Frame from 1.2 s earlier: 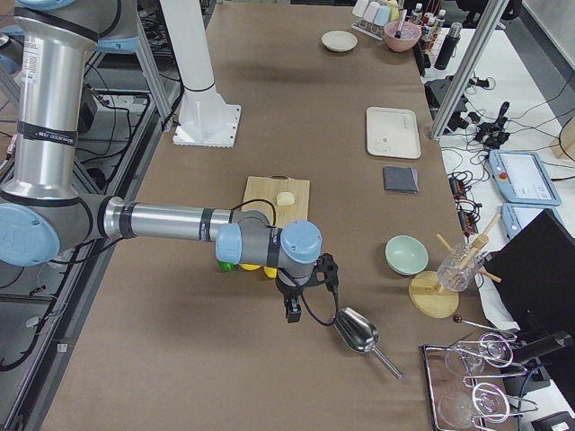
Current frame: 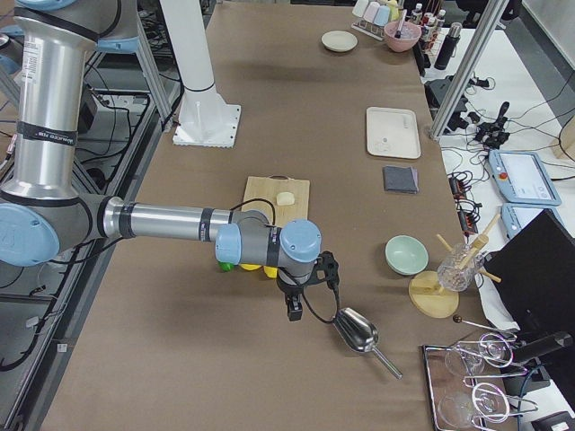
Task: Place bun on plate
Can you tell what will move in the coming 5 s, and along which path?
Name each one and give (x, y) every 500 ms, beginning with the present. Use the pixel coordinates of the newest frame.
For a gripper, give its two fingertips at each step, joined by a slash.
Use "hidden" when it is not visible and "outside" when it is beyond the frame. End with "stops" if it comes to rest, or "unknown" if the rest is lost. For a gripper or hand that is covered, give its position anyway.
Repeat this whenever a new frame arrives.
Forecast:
round cream plate: (340, 41) (340, 41) (340, 41) (340, 41) (340, 41) (340, 41) (340, 41) (339, 41) (338, 47) (336, 59) (335, 71)
robot's left gripper: outside/(305, 2) outside/(310, 4) (317, 1)/(318, 8) (320, 11)/(321, 19) (323, 21)/(324, 28) (327, 27)/(329, 35) (327, 28)/(328, 36) (326, 31)/(328, 35) (328, 33)/(328, 34) (337, 33)/(337, 33) (335, 45)/(335, 46)

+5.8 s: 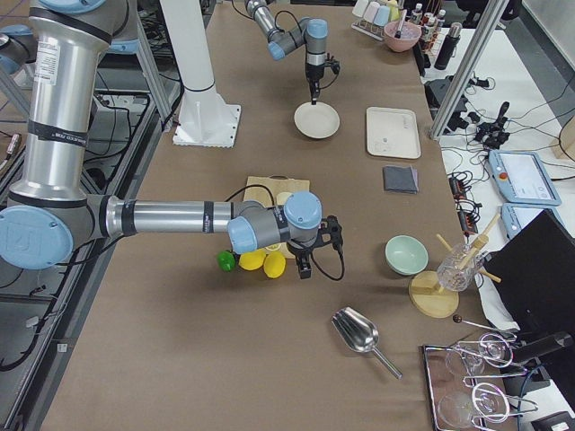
pale bun: (286, 198) (286, 198) (286, 198) (286, 198) (286, 198) (286, 198) (297, 172) (313, 137) (315, 130) stops
robot's left gripper: (313, 104)/(313, 104) (310, 112)/(311, 113) (311, 106)/(314, 113) (312, 103)/(315, 111) (312, 103)/(315, 111) (311, 103)/(315, 111) (316, 92)/(320, 99) (315, 67)/(318, 74) (314, 51)/(316, 58) stops
robot's right gripper: (296, 245)/(302, 273) (298, 224)/(303, 250) (298, 196)/(302, 219) (293, 189)/(296, 209) (285, 193)/(288, 210) (284, 196)/(286, 205) (296, 184)/(296, 186) (313, 139)/(314, 141) (317, 124)/(318, 126) (312, 127)/(313, 131) (312, 126)/(313, 132)

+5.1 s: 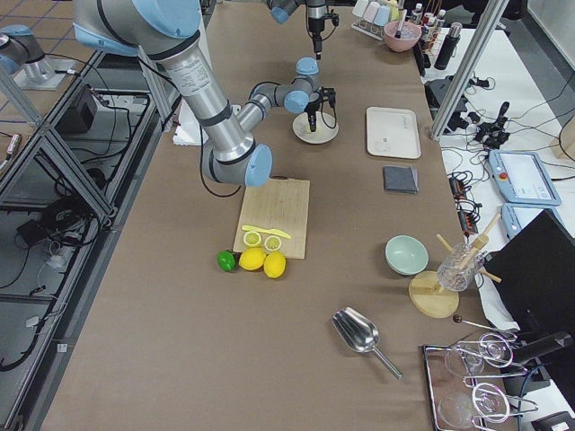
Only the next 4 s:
robot's left gripper: (315, 54)/(317, 61) (316, 51)/(318, 57) (323, 22)/(323, 27) outside/(310, 3) outside outside outside stops
robot's right gripper: (312, 126)/(313, 133) (316, 117)/(318, 132) (335, 139)/(339, 159) (332, 221)/(342, 245) (307, 290)/(320, 320) (295, 310)/(306, 343) (294, 312)/(304, 345) (291, 312)/(301, 346) (290, 311)/(300, 344)

